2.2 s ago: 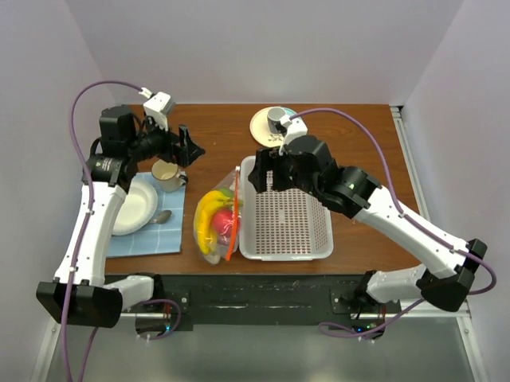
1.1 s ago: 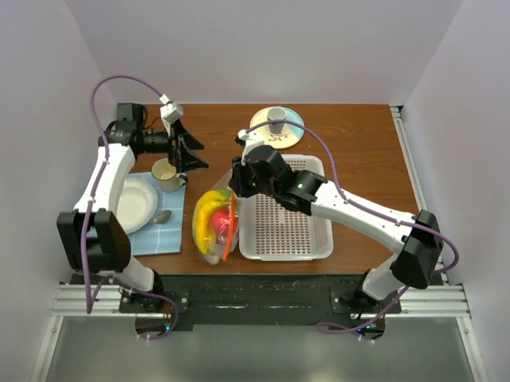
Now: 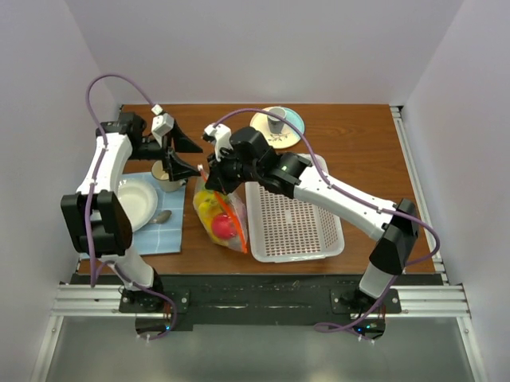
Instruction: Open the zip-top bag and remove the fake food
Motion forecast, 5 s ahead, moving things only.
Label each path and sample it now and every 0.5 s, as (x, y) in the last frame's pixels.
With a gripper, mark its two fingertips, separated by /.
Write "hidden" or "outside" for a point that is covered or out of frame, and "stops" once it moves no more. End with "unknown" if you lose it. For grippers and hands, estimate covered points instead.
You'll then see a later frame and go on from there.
clear zip-top bag with orange zipper: (220, 213) (223, 216) (226, 215) (228, 208) (229, 209) (229, 210) (229, 210) (228, 209) (228, 206) (229, 202) (229, 201)
yellow banana bunch: (210, 215) (213, 223) (215, 223) (216, 214) (217, 216) (217, 218) (216, 218) (215, 216) (216, 212) (218, 206) (218, 205)
red apple: (224, 226) (229, 232) (232, 231) (234, 224) (235, 226) (236, 227) (236, 227) (237, 225) (238, 220) (241, 215) (242, 213)
bright green fake fruit: (217, 197) (216, 200) (217, 196) (220, 189) (221, 191) (221, 193) (221, 193) (221, 192) (222, 190) stops
pale green cabbage: hidden hidden (211, 199) (212, 191) (213, 193) (213, 196) (212, 196) (209, 196) (207, 195) (204, 192) (204, 191)
white fake garlic: (234, 243) (240, 249) (242, 248) (241, 240) (245, 240) (246, 242) (246, 242) (246, 238) (247, 236) hidden hidden
pinkish purple onion: hidden hidden hidden (241, 213) (241, 214) (241, 216) (241, 216) (241, 214) (242, 208) (243, 202) (243, 201)
robot's left gripper: (202, 150)/(203, 171) (198, 149)/(200, 170) (205, 150)/(206, 170) (212, 159)/(212, 175) (214, 160)/(214, 177) (213, 160)/(213, 180) (202, 154)/(204, 172) (214, 165)/(214, 184) (221, 174)/(220, 179) (220, 175)/(220, 175) (220, 173)/(220, 173)
robot's right gripper: (207, 186)/(207, 186) (211, 191)/(211, 191) (218, 185)/(218, 185) (223, 176)/(223, 176) (222, 179)/(222, 179) (220, 180)/(220, 180) (219, 181)/(219, 181) (217, 181)/(217, 181) (218, 176)/(218, 176) (217, 179)/(223, 171) (209, 172)/(219, 158)

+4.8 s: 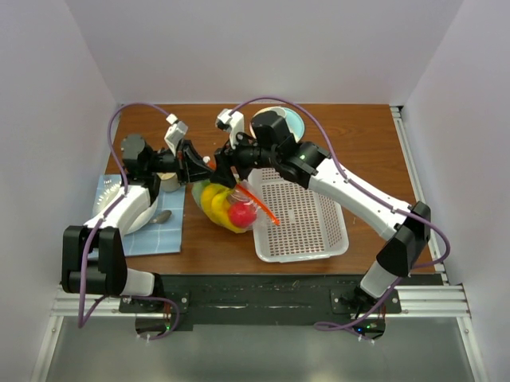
clear zip-top bag with orange zipper: (229, 202) (229, 201) (229, 201) (229, 202) (229, 207) (228, 207) (227, 207) (227, 206) (219, 200) (217, 194) (218, 195)
yellow banana bunch: (218, 205) (218, 204) (218, 205) (218, 207) (216, 212) (215, 214) (216, 213) (215, 212) (208, 206) (205, 201) (206, 201)
red apple: (241, 214) (242, 213) (242, 215) (243, 216) (241, 222) (239, 223) (239, 222) (238, 221) (231, 214) (229, 208) (231, 208)
bright green fake fruit: (222, 187) (222, 185) (222, 186) (222, 188) (223, 193) (222, 194) (221, 192) (220, 190) (211, 184) (207, 179) (208, 180)
pale green cabbage: (204, 192) (203, 190) (203, 191) (203, 193) (200, 197) (199, 198) (199, 197) (199, 196) (191, 192) (187, 188) (188, 188)
pinkish purple onion: (243, 201) (244, 200) (244, 202) (244, 204) (242, 209) (240, 210) (239, 209) (237, 208) (230, 202) (228, 196) (229, 196)
robot's left gripper: (220, 174)/(220, 174) (219, 173)/(219, 173) (219, 174)/(219, 174) (219, 176)/(219, 176) (221, 181)/(221, 181) (221, 182)/(221, 182) (221, 181)/(221, 181) (221, 176)/(221, 176) (207, 167)/(207, 167) stops
robot's right gripper: (211, 179)/(222, 164) (204, 164)/(212, 154) (202, 158)/(205, 155) (203, 158)/(204, 157) (220, 172)/(221, 170) (220, 172)/(222, 170) (214, 169)/(216, 167) (213, 165)/(213, 165) (219, 178)/(222, 176) (208, 170)/(218, 162) (197, 172)/(209, 164)

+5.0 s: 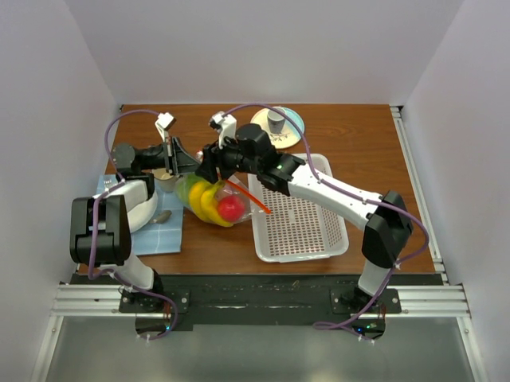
bright green fake fruit: (208, 180) (209, 180) (210, 180) (211, 182) (216, 185) (217, 185) (217, 185) (217, 185) (215, 183) (206, 178) (210, 180)
pale green cabbage: (188, 188) (190, 188) (190, 188) (191, 189) (195, 190) (199, 188) (202, 185) (204, 185) (203, 183) (197, 178) (200, 181)
robot's left gripper: (207, 168)/(207, 168) (208, 168)/(208, 168) (208, 169)/(208, 169) (208, 170)/(208, 170) (211, 173)/(210, 173) (208, 165)/(207, 165) (204, 165)/(204, 165) (201, 163)/(201, 163) (196, 161)/(196, 161) (190, 153)/(190, 153) (197, 156)/(197, 156)
robot's right gripper: (197, 172)/(208, 163) (198, 160)/(203, 156) (197, 156)/(199, 154) (200, 158)/(201, 157) (207, 164)/(209, 163) (203, 161)/(205, 160) (205, 163)/(207, 162) (205, 168)/(206, 166) (219, 181)/(221, 180) (245, 206)/(249, 203) (208, 178)/(220, 167)

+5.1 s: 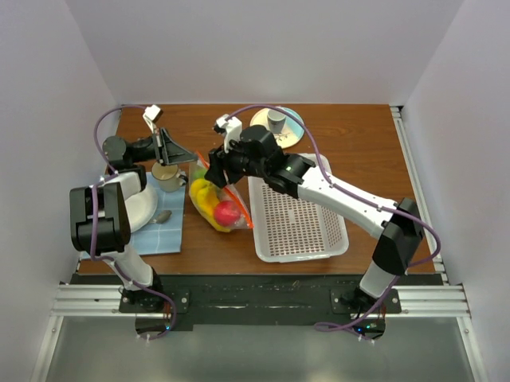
robot's left gripper: (197, 156)/(197, 156) (197, 157)/(197, 157) (197, 157)/(197, 157) (198, 159)/(198, 159) (199, 160)/(199, 160) (199, 160)/(199, 160) (202, 158)/(202, 158) (207, 159)/(207, 159) (207, 160)/(207, 160) (200, 157)/(196, 153) (194, 169)/(191, 169)
robot's right gripper: (206, 177)/(217, 167) (208, 177)/(213, 172) (212, 179)/(214, 177) (223, 182)/(225, 181) (248, 208)/(249, 207) (255, 230)/(256, 229) (243, 224)/(257, 211) (233, 203)/(245, 192) (231, 203)/(241, 194) (236, 201)/(236, 201) (228, 195)/(228, 195)

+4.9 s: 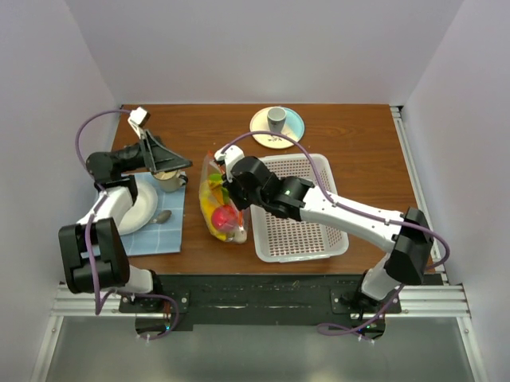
robot's left gripper: (192, 162)/(189, 161) (187, 152)/(185, 153) (161, 24)/(177, 31) (171, 147)/(194, 152) (199, 163)/(219, 173) (198, 167)/(220, 178) (202, 170)/(204, 171) (196, 163)/(196, 163) (205, 170)/(205, 170) stops
robot's right gripper: (230, 194)/(230, 194) (223, 191)/(223, 191) (220, 190)/(220, 190) (226, 194)/(226, 194) (225, 193)/(225, 193) (227, 189)/(227, 189) (232, 185)/(232, 185) (249, 189)/(249, 189) (225, 175)/(239, 163) (207, 189)/(213, 174) (213, 189)/(220, 169)

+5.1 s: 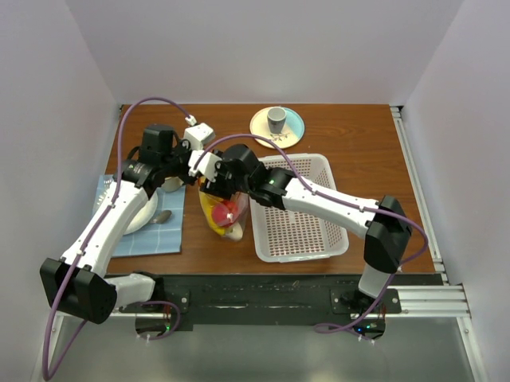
clear zip-top bag with orange zipper: (223, 197) (222, 199) (222, 199) (224, 203) (221, 198) (204, 193) (201, 200) (204, 204) (215, 208) (233, 211) (233, 211)
yellow banana bunch: (212, 201) (209, 200) (214, 191) (239, 175) (281, 190) (281, 200) (280, 202) (286, 204) (298, 204) (303, 204) (303, 204)
red apple: (224, 213) (219, 213) (219, 211) (214, 210) (213, 218) (190, 200) (184, 205) (188, 208) (196, 211) (214, 219) (214, 219)
bright green fake fruit: hidden (227, 189) (228, 187) (223, 182) (223, 186) (214, 184) (212, 194) (216, 197) (228, 201) (243, 206) (245, 206)
pale green cabbage: hidden hidden hidden (215, 188) (217, 194) (223, 185) (222, 194) (220, 198) (219, 197) (226, 196) (226, 196)
white fake garlic: (234, 232) (227, 233) (227, 234) (225, 238) (224, 229) (200, 196) (197, 203) (199, 210) (202, 220) (207, 235) (207, 235)
pinkish purple onion: (238, 205) (235, 206) (235, 208) (235, 216) (232, 212) (209, 211) (205, 219) (208, 221) (214, 222) (231, 225) (232, 224)
white perforated basket: (298, 208) (298, 208) (298, 208) (298, 208) (298, 208) (298, 208) (298, 208) (304, 207) (315, 207) (320, 207) (320, 207)
robot's left gripper: (207, 171)/(207, 171) (206, 171)/(206, 171) (208, 170)/(208, 170) (211, 170)/(211, 170) (209, 168)/(209, 168) (196, 153)/(196, 153) (198, 161)/(198, 161) (208, 172)/(208, 172) (230, 184)/(230, 184) (259, 188)/(259, 188) (255, 187)/(255, 187)
robot's right gripper: (214, 185)/(220, 166) (218, 180)/(220, 174) (219, 172)/(222, 167) (246, 145)/(249, 141) (293, 162)/(296, 160) (284, 158)/(300, 150) (292, 174)/(298, 171) (319, 197)/(319, 197) (349, 196)/(349, 196) (286, 158)/(293, 157) (256, 188)/(262, 184)

